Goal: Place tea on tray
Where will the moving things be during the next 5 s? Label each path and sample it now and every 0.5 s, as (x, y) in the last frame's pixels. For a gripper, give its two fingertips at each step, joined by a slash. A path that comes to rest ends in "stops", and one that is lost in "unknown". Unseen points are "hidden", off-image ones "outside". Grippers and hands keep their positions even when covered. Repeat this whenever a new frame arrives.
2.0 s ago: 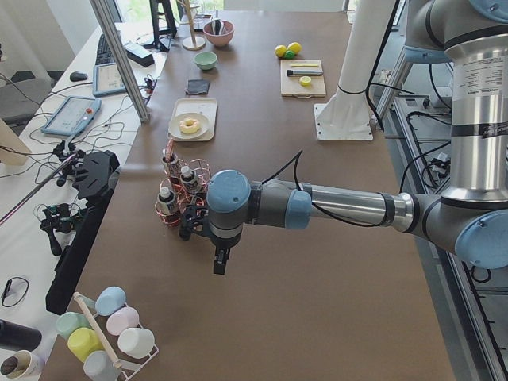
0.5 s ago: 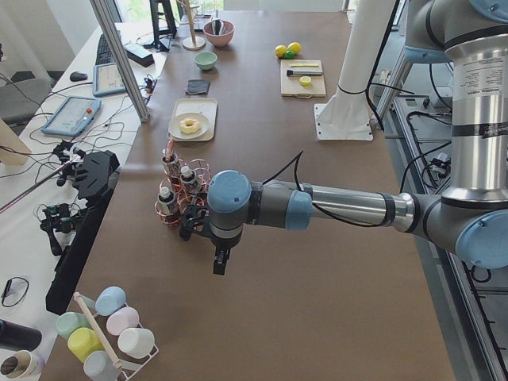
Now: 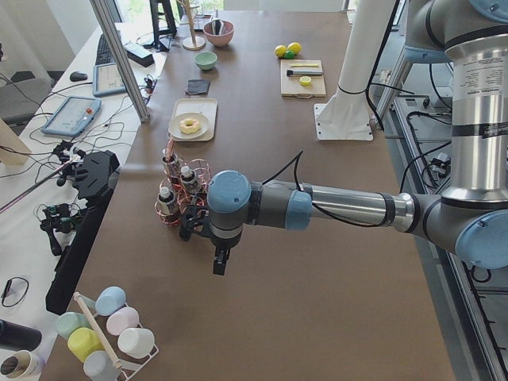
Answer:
robot's left gripper: (220, 268)/(227, 239) (219, 267)/(225, 238) (218, 267)/(225, 237) (219, 268)/(226, 239) (217, 266)/(225, 237) (208, 233)/(220, 209) (202, 206)/(212, 183) (203, 188)/(213, 168) (206, 173)/(213, 153) (197, 173)/(204, 156) (188, 176)/(195, 160)

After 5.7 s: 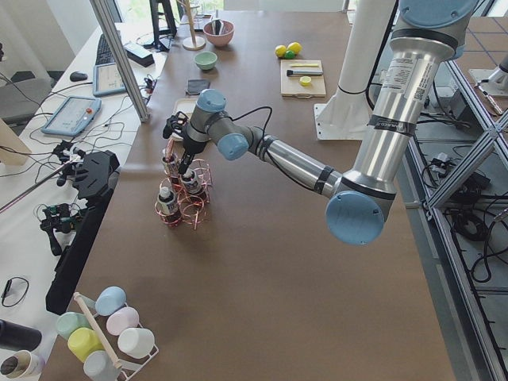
tea bottle with white cap: (192, 184) (192, 184) (192, 184) (193, 185) (194, 184) (191, 176) (190, 167) (202, 162) (215, 152) (230, 132) (241, 117)
robot's left gripper: (181, 174)/(187, 162) (182, 175)/(187, 164) (182, 176)/(187, 166) (185, 177)/(187, 171) (184, 175)/(187, 168) (179, 165)/(182, 158) (179, 152)/(183, 145) (186, 142)/(190, 136) (207, 139)/(211, 133) (221, 122)/(224, 116) (237, 93)/(239, 88)

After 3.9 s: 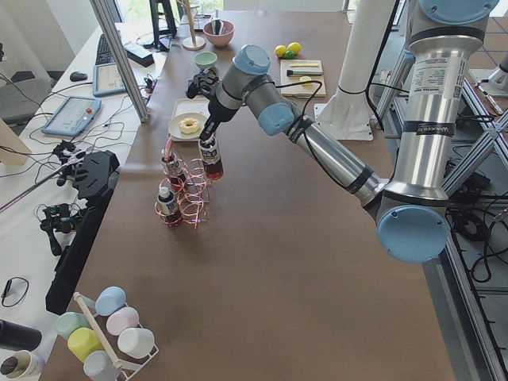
tea bottle with white cap: (211, 158) (226, 138) (240, 119) (245, 110) (250, 102) (253, 98) (255, 101) (256, 103) stops
robot's left gripper: (202, 140)/(206, 133) (217, 130)/(221, 124) (232, 100)/(235, 94) (241, 80)/(243, 76) (247, 79)/(249, 75) (251, 83)/(252, 79) (254, 86)/(255, 82) (254, 88)/(255, 84) (254, 89)/(255, 85) (254, 90)/(255, 85) (252, 86)/(256, 75)

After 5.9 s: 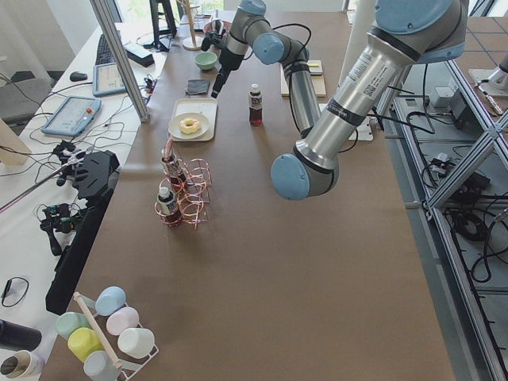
robot's left gripper: (213, 99)/(220, 86) (198, 141)/(205, 126) (181, 171)/(186, 151) (177, 194)/(182, 172) (182, 236)/(184, 209) (188, 253)/(188, 226) (187, 251)/(187, 224) stops
robot's right gripper: outside (234, 15)/(237, 11) (236, 41)/(239, 34) (246, 54)/(248, 47) (254, 63)/(256, 55) (256, 76)/(259, 67) (256, 87)/(258, 77) (256, 91)/(257, 81) (255, 96)/(255, 88) (252, 92)/(253, 85) (251, 92)/(252, 84)

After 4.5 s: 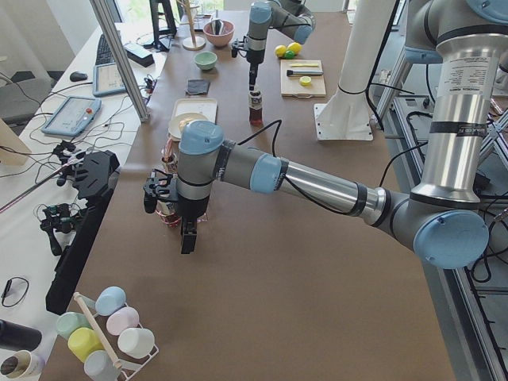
tea bottle with white cap: (256, 106) (256, 106) (256, 106) (255, 105) (253, 103) (251, 100) (240, 92) (216, 75) (202, 73) (194, 85) (192, 89)
robot's left gripper: (185, 252)/(185, 225) (184, 252)/(184, 225) (180, 252)/(181, 225) (178, 252)/(179, 225) (177, 252)/(178, 224) (177, 251)/(178, 224) (177, 251)/(178, 224) (177, 251)/(178, 224) (169, 249)/(170, 223) (160, 249)/(163, 222) (157, 250)/(160, 223)
robot's right gripper: (252, 92)/(253, 84) (251, 92)/(252, 84) (253, 93)/(254, 85) (253, 93)/(254, 86) (254, 93)/(255, 88) (254, 92)/(254, 88) (243, 75)/(244, 72) (215, 55)/(217, 51) (188, 56)/(190, 52) (184, 70)/(186, 66) (188, 78)/(190, 74)

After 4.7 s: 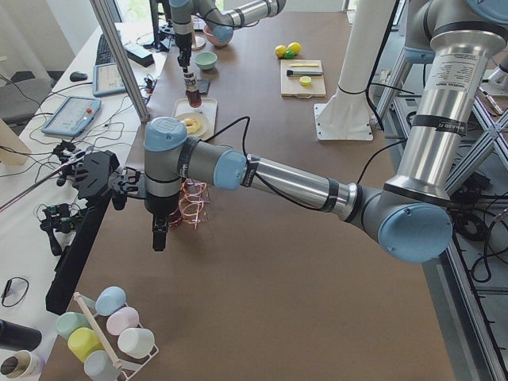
robot's left gripper: (159, 249)/(161, 223) (157, 250)/(159, 224) (157, 251)/(159, 224) (157, 253)/(160, 226) (156, 253)/(159, 226) (156, 252)/(158, 225) (157, 252)/(159, 225) (160, 254)/(162, 227) (168, 260)/(170, 234) (192, 268)/(190, 241) (211, 275)/(207, 247)
robot's right gripper: (187, 75)/(188, 71) (188, 78)/(190, 74) (188, 78)/(190, 75) (188, 80)/(190, 74) (184, 70)/(189, 60) (193, 50)/(198, 40) (206, 27)/(207, 15) (222, 4)/outside outside outside outside

